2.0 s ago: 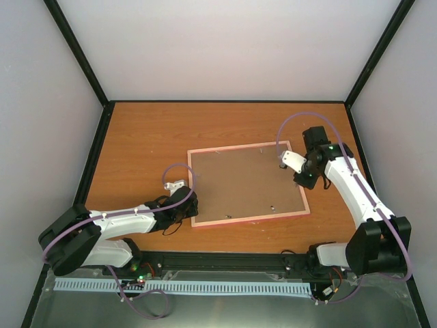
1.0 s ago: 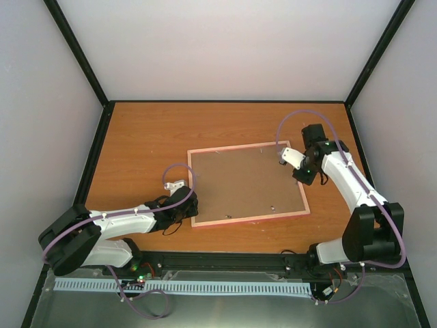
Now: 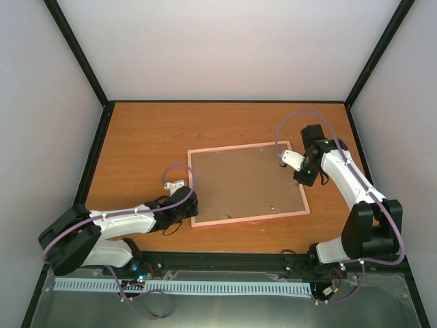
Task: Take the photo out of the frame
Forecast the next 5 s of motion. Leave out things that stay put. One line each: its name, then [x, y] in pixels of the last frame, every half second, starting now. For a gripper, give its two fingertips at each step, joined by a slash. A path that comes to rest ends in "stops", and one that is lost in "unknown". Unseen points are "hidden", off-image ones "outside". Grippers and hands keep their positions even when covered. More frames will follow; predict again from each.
yellow screwdriver: [301, 178] [300, 176] [296, 171] [290, 165] [265, 168] [249, 175] [242, 189] [243, 191] [235, 191] [198, 191] [169, 197]
robot's left gripper: [191, 205]/[194, 205] [191, 205]/[194, 205] [191, 205]/[194, 204] [191, 205]/[194, 204] [189, 202]/[202, 202] [211, 173]/[221, 181] [230, 193]/[234, 201] [235, 197]/[237, 202] [237, 197]/[238, 200] [199, 199]/[201, 199] [168, 203]/[171, 201]
robot's right gripper: [300, 179]/[302, 176] [299, 176]/[300, 173] [293, 173]/[294, 170] [290, 161]/[292, 158] [261, 161]/[262, 160] [247, 181]/[247, 178] [244, 188]/[243, 185] [244, 190]/[243, 187] [244, 191]/[244, 183] [245, 186]/[248, 173] [245, 186]/[249, 173]

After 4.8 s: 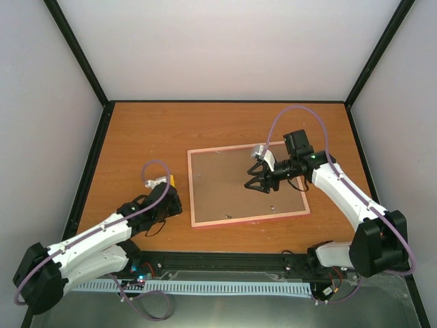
yellow screwdriver: [172, 191] [165, 204] [164, 206] stops
robot's left gripper: [175, 202]/[178, 201] [165, 209]/[168, 207] [166, 212]/[168, 210] [164, 215]/[169, 211] [163, 190]/[173, 183] [182, 181]/[194, 180] [182, 182]/[193, 182] [181, 181]/[194, 181] [185, 178]/[198, 180] [200, 189]/[211, 194] [224, 214]/[233, 227]
robot's right gripper: [245, 186]/[248, 173] [246, 185]/[249, 173] [246, 185]/[249, 174] [246, 186]/[249, 174] [246, 186]/[249, 175] [257, 207]/[259, 195] [262, 218]/[263, 207] [263, 221]/[263, 213] [263, 217]/[263, 206] [265, 210]/[265, 207] [269, 211]/[269, 207]

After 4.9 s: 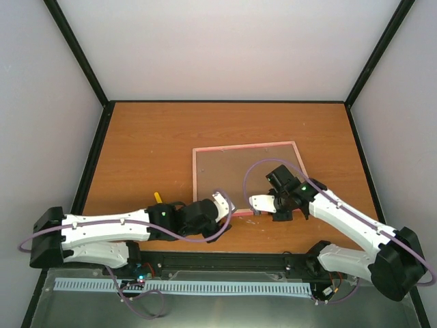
pink picture frame: [249, 178] [249, 183] [250, 185] [250, 184] [248, 179] [245, 168] [241, 151] [236, 142] [243, 149] [248, 159] [247, 163]
red and grey photo: hidden hidden hidden hidden hidden hidden [240, 148] [236, 143] [243, 150] [248, 160] [247, 163]
white mat border: hidden hidden hidden hidden hidden hidden [240, 148] [236, 143] [243, 150] [248, 160] [247, 163]
brown backing board: [249, 178] [249, 183] [250, 185] [250, 184] [248, 179] [245, 168] hidden hidden hidden hidden hidden
robot's left gripper: [222, 214]/[230, 227] [223, 212]/[230, 228] [221, 211]/[223, 222] [222, 210]/[223, 216] [230, 202]/[231, 209] [234, 182]/[237, 188] [232, 157]/[237, 161] [219, 138]/[225, 140] [222, 145]/[227, 146] [216, 159]/[221, 158] [208, 174]/[211, 172]
robot's right gripper: [269, 211]/[269, 207] [271, 215]/[270, 211] [271, 216]/[271, 213] [272, 215]/[272, 210] [275, 191]/[279, 170] [282, 153]/[296, 131] [288, 150]/[304, 137] [274, 178]/[286, 168] [278, 166]/[291, 160] [285, 163]/[299, 159] [279, 173]/[291, 174]

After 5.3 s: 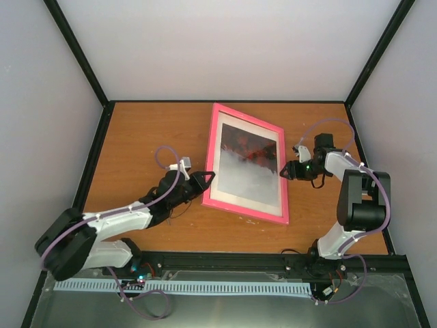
pink picture frame: [247, 165] [259, 165] [269, 168] [270, 168] [270, 168] [273, 168] [278, 167] [278, 167] stops
red and grey photo: [247, 165] [259, 165] [269, 168] [270, 168] [270, 168] [272, 168] stops
white mat border: [247, 165] [259, 165] [269, 168] [270, 168] [270, 168] [272, 168] stops
robot's left gripper: [212, 177]/[214, 174] [231, 176]/[233, 174] [234, 194]/[240, 189] [226, 190]/[238, 184] [225, 176]/[242, 170] [233, 181]/[249, 178] [221, 172]/[239, 171] [201, 194]/[217, 195] [203, 191]/[218, 191] stops
robot's right gripper: [280, 175]/[292, 175] [291, 177]/[304, 176] [301, 170]/[317, 168] [301, 170]/[317, 168] [301, 169]/[317, 166] [301, 168]/[317, 166] [312, 162]/[326, 159] [312, 164]/[321, 162] [311, 163]/[321, 161] [310, 165]/[319, 163] [314, 164]/[318, 163]

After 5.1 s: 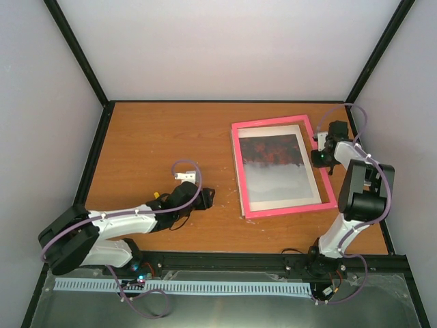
pink picture frame: [281, 165] [259, 165] [232, 162] [203, 157] [183, 163] [174, 167] stops
yellow screwdriver: [162, 207] hidden hidden hidden [150, 215] stops
robot's left gripper: [199, 192]/[215, 191] [189, 192]/[203, 189] [176, 196]/[189, 191] [173, 197]/[186, 192] [171, 198]/[184, 193] [170, 198]/[183, 193] [170, 200]/[185, 195] [175, 183]/[199, 183] [222, 158]/[238, 159] [234, 162]/[250, 161] [232, 166]/[250, 164]
robot's right gripper: [316, 162]/[321, 161] [300, 157]/[304, 156] [262, 147]/[266, 145] [235, 141]/[239, 139] [213, 145]/[216, 143] [203, 150]/[207, 148] [212, 149]/[221, 143] [287, 155]/[300, 151] [315, 178]/[331, 175] [311, 183]/[326, 180] [311, 181]/[326, 179]

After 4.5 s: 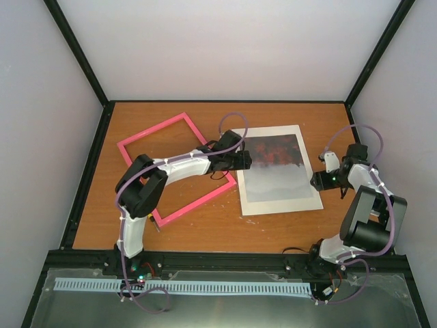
white mat border: [274, 169] [276, 169] [278, 168] [279, 168] [279, 168] [279, 168] [279, 168] [279, 168] [279, 168] [280, 168] [285, 169]
robot's left gripper: [234, 163]/[250, 161] [232, 166]/[250, 164] [235, 166]/[252, 164] [240, 164]/[256, 161] [244, 163]/[260, 161] [240, 152]/[257, 152] [236, 158]/[253, 158] [238, 159]/[255, 158] [237, 161]/[254, 160] [241, 160]/[257, 159] [247, 160]/[263, 159]
robot's right gripper: [311, 183]/[326, 180] [311, 181]/[326, 179] [310, 180]/[325, 179] [309, 182]/[323, 180] [314, 179]/[329, 178] [309, 171]/[324, 169] [306, 174]/[320, 172] stops

